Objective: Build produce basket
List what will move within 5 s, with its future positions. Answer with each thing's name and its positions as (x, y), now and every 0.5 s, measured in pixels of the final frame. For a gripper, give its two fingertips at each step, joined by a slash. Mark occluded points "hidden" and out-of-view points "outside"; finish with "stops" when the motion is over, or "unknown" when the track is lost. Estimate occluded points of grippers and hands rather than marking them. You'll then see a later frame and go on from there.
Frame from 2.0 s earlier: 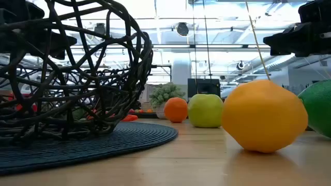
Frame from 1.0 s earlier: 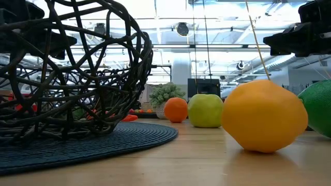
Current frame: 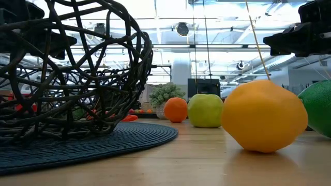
robot's left gripper: (79, 34)/(78, 33) (79, 34)/(78, 33) (79, 34)/(78, 33) (79, 34)/(78, 33) (80, 34)/(79, 33) (79, 2)/(79, 2) outside outside outside outside outside
robot's right gripper: (265, 49)/(265, 49) (265, 49)/(265, 49) (265, 49)/(265, 49) (265, 49)/(265, 49) (265, 49)/(265, 49) (265, 49)/(265, 49) (265, 49)/(265, 49) (265, 49)/(265, 49) (265, 49)/(265, 49) (265, 48)/(265, 48) (262, 19)/(262, 19)

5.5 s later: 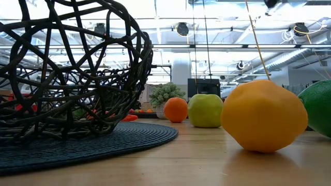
pale green celery bunch: hidden hidden hidden hidden hidden hidden hidden hidden (218, 105) (216, 57) (209, 4)
robot's left gripper: outside outside outside outside outside (130, 4)/(131, 3) (130, 5)/(132, 4) (130, 5)/(132, 4) (130, 5)/(132, 4) (132, 4)/(133, 2) outside
robot's right gripper: outside (234, 0)/(234, 0) (225, 31)/(225, 31) (216, 67)/(223, 71) (220, 92)/(233, 97) (221, 106)/(234, 112) (223, 112)/(236, 117) (225, 114)/(231, 117) (220, 102)/(222, 104) (213, 47)/(215, 50) outside

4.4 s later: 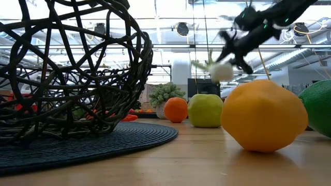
pale green celery bunch: (217, 70) (209, 4) hidden hidden hidden hidden hidden (106, 1) (75, 29) (80, 56) (82, 66)
robot's left gripper: (131, 5)/(132, 3) outside outside outside outside outside outside outside outside (120, 22)/(122, 21) (119, 27)/(124, 26)
robot's right gripper: (214, 61)/(216, 63) (213, 1)/(213, 5) outside outside outside outside outside outside outside outside outside

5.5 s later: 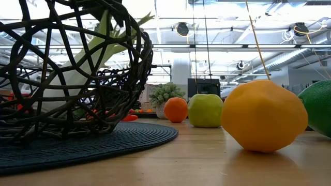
pale green celery bunch: (82, 72) (81, 72) (82, 78) stops
orange carrot with green leaves: (104, 116) (104, 116) (104, 116) (104, 116) (104, 116) (104, 116) (104, 116) (104, 116) (102, 105) (94, 79) (82, 28)
robot's left gripper: (115, 23)/(124, 19) outside outside outside (87, 2)/outside (102, 38)/(102, 35) (103, 82)/(101, 82) (100, 107)/(95, 109) (96, 110)/(92, 112) (89, 74)/(87, 75) (79, 25)/(78, 22)
robot's right gripper: outside outside outside outside/(227, 0) outside outside/(226, 4) outside/(223, 1) outside/(212, 2) outside/(209, 0) outside/(209, 0) outside

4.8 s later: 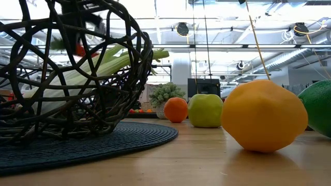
orange carrot with green leaves: (83, 51) (82, 17) hidden hidden hidden hidden hidden (26, 1) (22, 26) (24, 57) (24, 72)
robot's left gripper: (75, 46)/(73, 45) (81, 2)/outside outside outside outside outside outside outside (37, 33)/(14, 27) (52, 53)/(32, 51) (69, 56)/(41, 55)

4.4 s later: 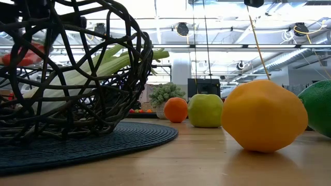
orange carrot with green leaves: (24, 54) (24, 69) (25, 84) (25, 87) stops
robot's left gripper: (47, 51)/(26, 48) (68, 56)/(43, 55) (78, 41)/(53, 41) (95, 6)/(97, 3) outside outside (121, 5)/(121, 5) (126, 6)/(126, 5) (127, 5)/(127, 5) stops
robot's right gripper: outside outside outside (245, 3)/(252, 14) (262, 34)/(272, 40) (255, 63)/(274, 68) (257, 87)/(283, 91) (262, 107)/(291, 112) (265, 115)/(287, 121) (258, 110)/(275, 117) (223, 55)/(229, 70)

